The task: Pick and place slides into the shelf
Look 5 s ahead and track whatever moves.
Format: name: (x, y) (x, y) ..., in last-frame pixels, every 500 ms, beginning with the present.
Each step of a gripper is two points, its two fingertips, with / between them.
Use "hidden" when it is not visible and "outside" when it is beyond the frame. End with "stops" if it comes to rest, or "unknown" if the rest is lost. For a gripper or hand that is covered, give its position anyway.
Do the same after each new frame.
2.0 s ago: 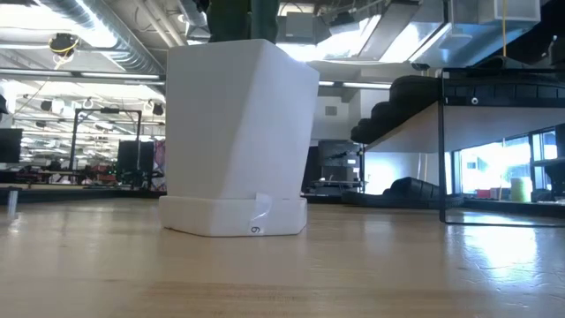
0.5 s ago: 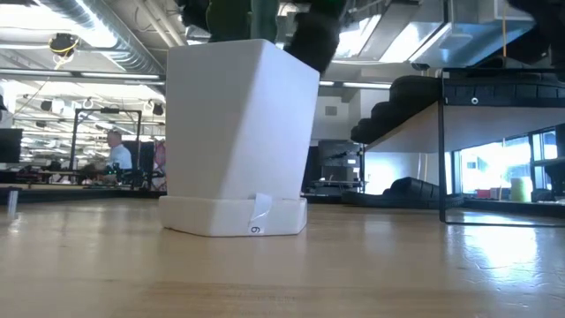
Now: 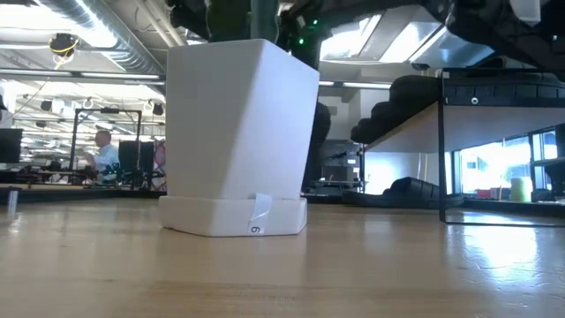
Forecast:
robot's left gripper: (210, 39)/(212, 28) (206, 41)/(208, 29) (207, 40)/(209, 29) (210, 39)/(211, 28) (209, 39)/(210, 29) (193, 93)/(195, 83) (192, 148)/(199, 138) (196, 174)/(205, 166) (197, 181)/(205, 179) (208, 204)/(218, 203) (203, 200)/(217, 200)
robot's right gripper: (296, 132)/(296, 132) (311, 154)/(311, 154) (308, 174)/(308, 174) (302, 186)/(303, 186) (285, 192)/(293, 192) (285, 191)/(295, 191) (285, 191)/(295, 191) stops

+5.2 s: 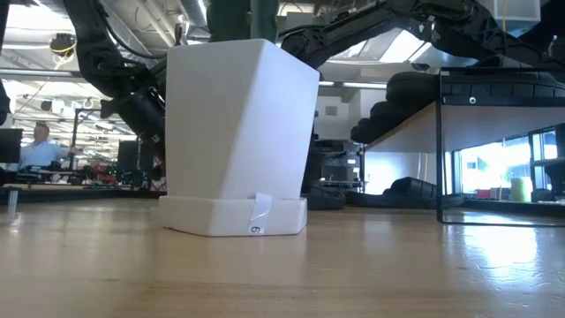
black slide sandal: (296, 193) (290, 193) (283, 193) (277, 193) (267, 193) (271, 193) (279, 193) (279, 193) (279, 193) (284, 193) (298, 193)
robot's left gripper: (208, 200)/(222, 198) (213, 205)/(224, 200) (208, 209)/(220, 204) (207, 211)/(219, 205) (208, 212)/(219, 205) (202, 207)/(217, 204) (202, 206)/(217, 203) (204, 207)/(219, 203) (205, 208)/(221, 202) (211, 206)/(226, 199) (213, 204)/(229, 196)
robot's right gripper: (289, 191)/(299, 191) (286, 191)/(296, 191) (276, 189)/(286, 190) (269, 188)/(280, 190) (260, 184)/(270, 187) (250, 183)/(261, 187) (249, 180)/(260, 183) (265, 139)/(273, 140) (278, 165)/(286, 165) (285, 186)/(292, 186) (303, 188)/(311, 186)

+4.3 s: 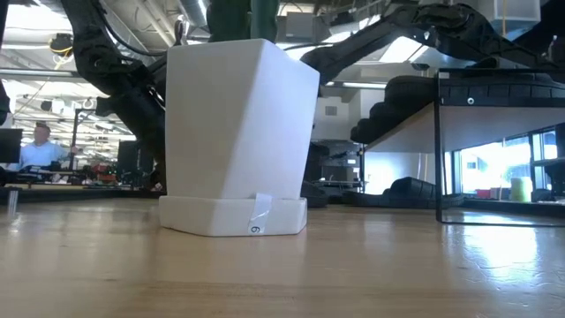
black slide sandal: (279, 193) (293, 193) (306, 193) (309, 193) (309, 193) (330, 193) (369, 194) (407, 194) (423, 195) stops
robot's left gripper: (206, 207)/(222, 201) (213, 204)/(229, 196) (214, 204)/(229, 196) (215, 203)/(230, 195) (215, 205)/(227, 198) (250, 204)/(262, 199) (303, 210)/(315, 204) (341, 195)/(354, 188) (355, 209)/(369, 205) (354, 204)/(369, 200) (355, 199)/(371, 196)
robot's right gripper: (277, 180)/(285, 180) (294, 187)/(302, 186) (309, 188)/(317, 186) (287, 152)/(295, 150) (297, 52)/(304, 53) outside outside outside outside stops

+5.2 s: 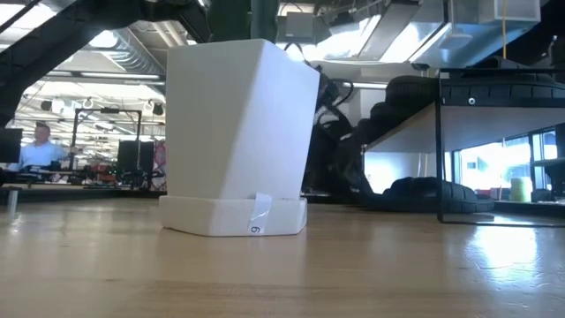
robot's left gripper: (357, 202)/(371, 197) (338, 112)/(350, 103) (299, 13)/outside outside outside outside (127, 5)/outside (130, 14)/outside (130, 14)/outside (123, 29)/(130, 18) (124, 29)/(130, 17)
robot's right gripper: outside outside outside (351, 16)/(358, 18) (378, 7)/(385, 10) (418, 1)/(425, 5) (444, 32)/(449, 36) (490, 49)/(498, 52) (491, 66)/(500, 68) (494, 75)/(505, 77) (513, 91)/(525, 92)

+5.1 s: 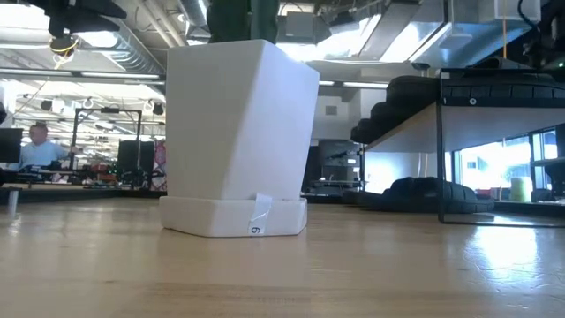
robot's left gripper: (123, 30)/(130, 19) (116, 37)/(121, 24) (142, 71)/(148, 59) (147, 106)/(155, 97) (148, 108)/(156, 101) stops
robot's right gripper: (512, 98)/(525, 99) (524, 110)/(538, 112) stops

